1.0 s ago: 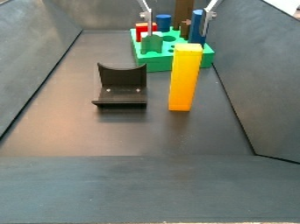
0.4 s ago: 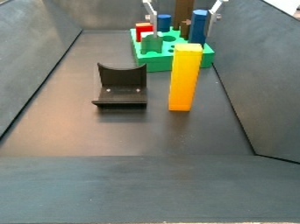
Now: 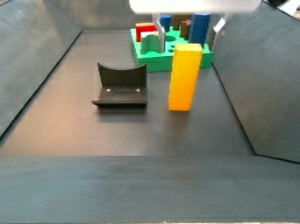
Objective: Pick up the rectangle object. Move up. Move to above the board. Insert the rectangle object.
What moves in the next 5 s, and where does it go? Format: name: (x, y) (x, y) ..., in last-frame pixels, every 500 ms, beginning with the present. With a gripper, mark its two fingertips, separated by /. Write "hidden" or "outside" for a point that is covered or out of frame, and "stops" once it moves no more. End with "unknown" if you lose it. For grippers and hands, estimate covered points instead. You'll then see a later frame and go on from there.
yellow rectangular block: (185, 77) (185, 76) (188, 76) (192, 75) (195, 61) (199, 38) (203, 22) (202, 10) (194, 3) hidden hidden
gripper: (165, 51)/(207, 51) (172, 67)/(196, 67) (178, 68)/(196, 68) (182, 68)/(200, 68) (185, 49)/(204, 49) (189, 22)/(210, 22) outside outside outside outside outside

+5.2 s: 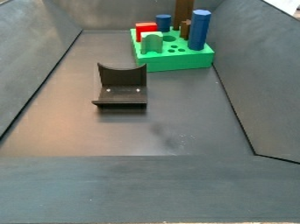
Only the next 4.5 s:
yellow rectangular block: hidden hidden (149, 4) (144, 11) (143, 12) (148, 13) (150, 13) (149, 14) (145, 13) (139, 12)
green shape board with pegs: (172, 49) (172, 49) (172, 49) (172, 49) (172, 49) (175, 50) (175, 50) (175, 51) (171, 50) (164, 47)
gripper: outside outside outside outside outside (142, 5)/(153, 5) (144, 7)/(154, 7) (143, 9)/(153, 9) (139, 9)/(149, 9) (133, 7)/(144, 8)

